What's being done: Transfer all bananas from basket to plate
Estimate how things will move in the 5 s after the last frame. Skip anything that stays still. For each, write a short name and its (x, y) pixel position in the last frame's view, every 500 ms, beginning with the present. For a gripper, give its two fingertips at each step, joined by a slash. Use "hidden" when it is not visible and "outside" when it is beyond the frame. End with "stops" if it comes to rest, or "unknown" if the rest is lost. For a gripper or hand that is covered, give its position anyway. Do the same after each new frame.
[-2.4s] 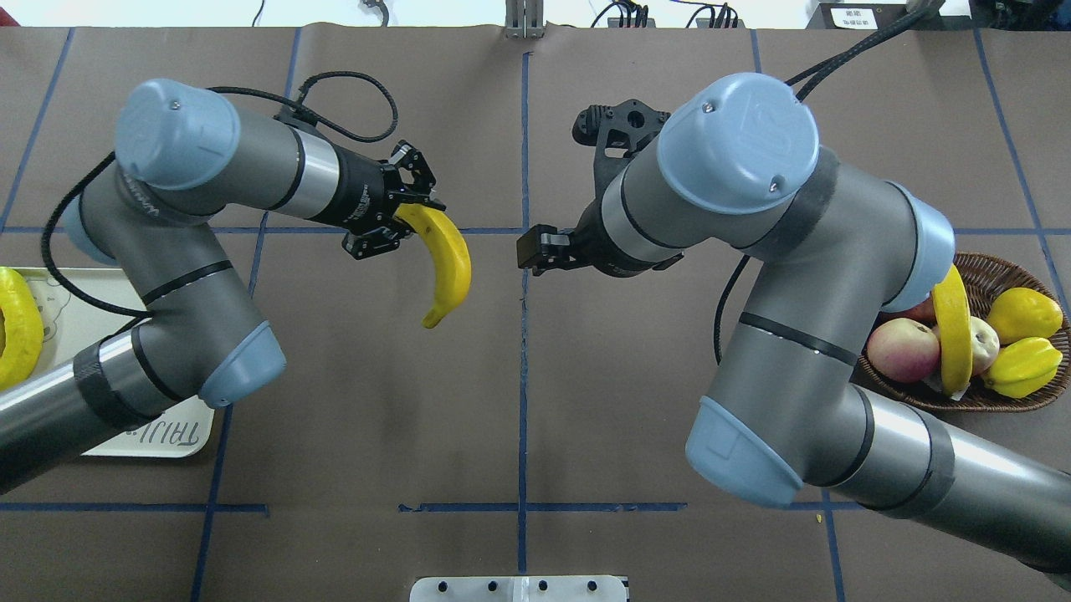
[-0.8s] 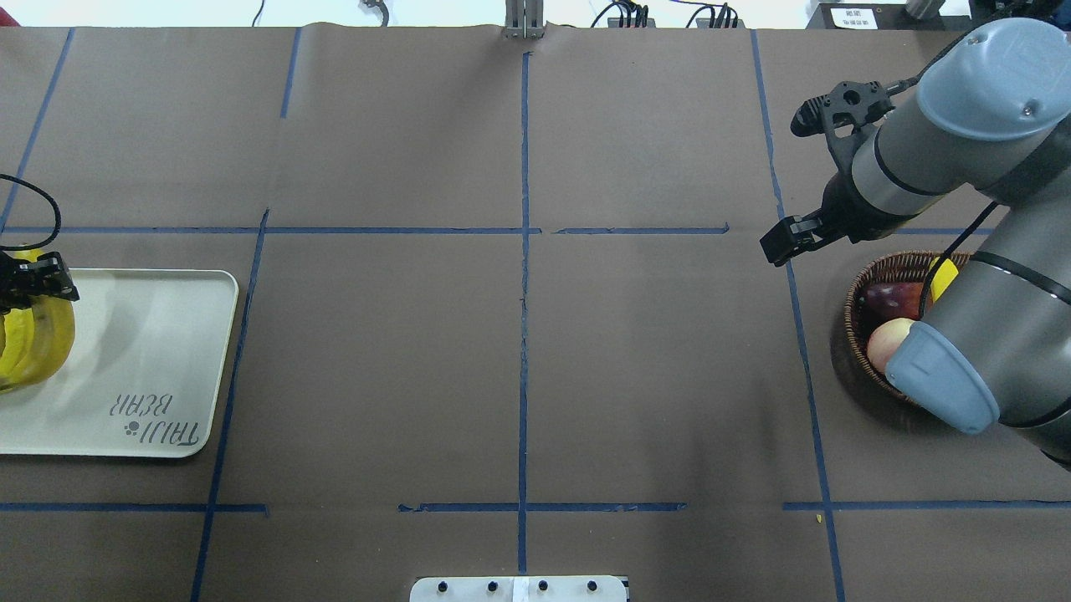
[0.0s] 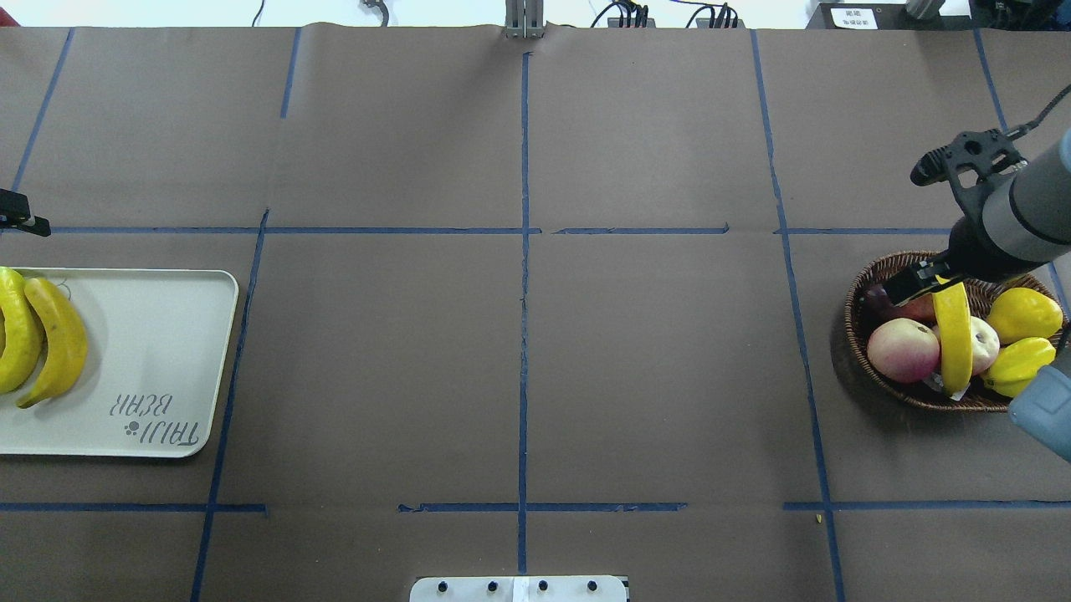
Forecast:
bright yellow banana: (952, 328) (952, 328) (955, 329) (961, 332) (965, 328) (959, 317) (882, 287) (787, 259) (669, 265) (577, 283) (545, 295)
robot's left gripper: outside/(44, 231) outside/(46, 229) outside/(46, 230) outside/(45, 230) outside/(45, 231) outside/(48, 229) (56, 233)/(108, 203) (202, 233)/(247, 191) (322, 248)/(364, 192) (427, 257)/(466, 193) (485, 285)/(525, 223)
robot's right gripper: (889, 296)/(958, 271) (932, 305)/(1005, 293) (927, 312)/(989, 306) (939, 328)/(989, 321) (947, 334)/(989, 326) (941, 317)/(970, 312) (870, 294)/(896, 289) (769, 260)/(795, 259) (652, 266)/(676, 266) (563, 285)/(587, 283) (521, 293)/(546, 292)

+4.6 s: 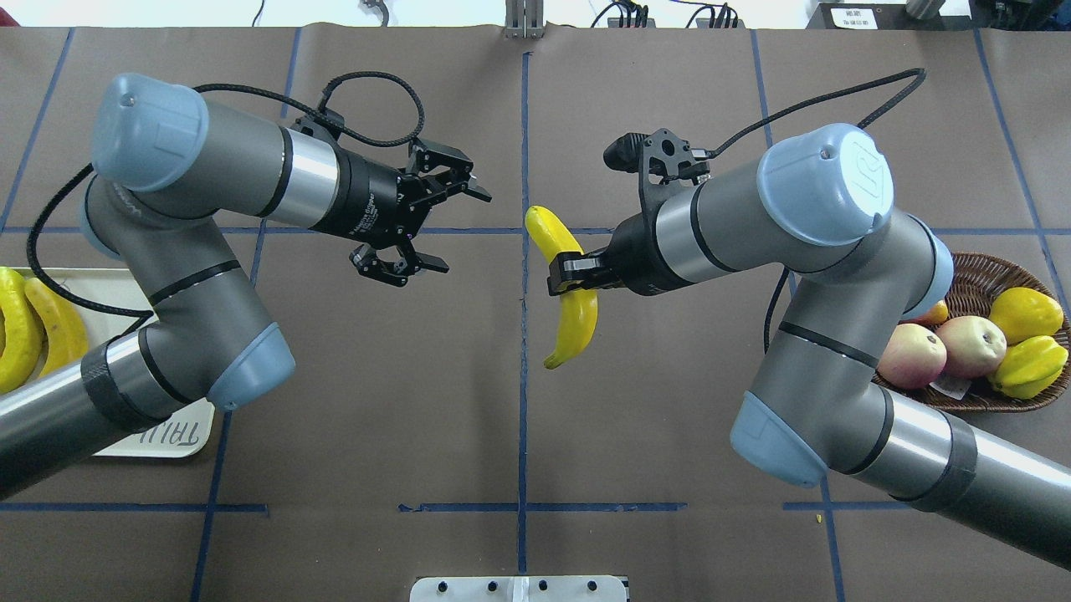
bright yellow banana: (567, 284) (540, 297) (529, 306) (532, 310) (485, 293) (381, 273) (203, 281) (115, 316) (101, 329) (102, 338) (102, 338)
robot's left gripper: (444, 264)/(483, 200) (492, 289)/(532, 227) (507, 294)/(543, 236) (523, 277)/(536, 255) (500, 271)/(512, 249) (374, 235)/(384, 216) (197, 249)/(211, 235) (108, 288)/(125, 277) (29, 309)/(76, 292) outside outside
robot's right gripper: (552, 286)/(577, 285) (515, 295)/(541, 294) (507, 301)/(533, 300) (501, 302)/(543, 299) (511, 297)/(577, 294) (609, 274)/(669, 278) (712, 258)/(774, 256) (802, 257)/(863, 243) (834, 251)/(894, 236) (925, 230)/(985, 207) (1069, 222)/outside

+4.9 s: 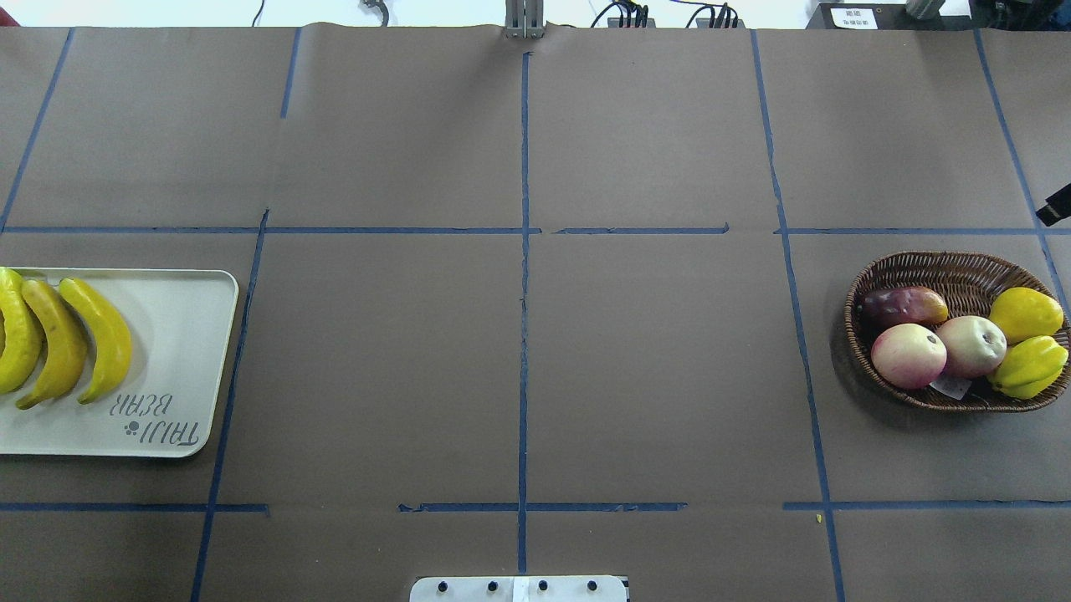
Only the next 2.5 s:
robot's right gripper: (1035, 221)/outside outside outside stops

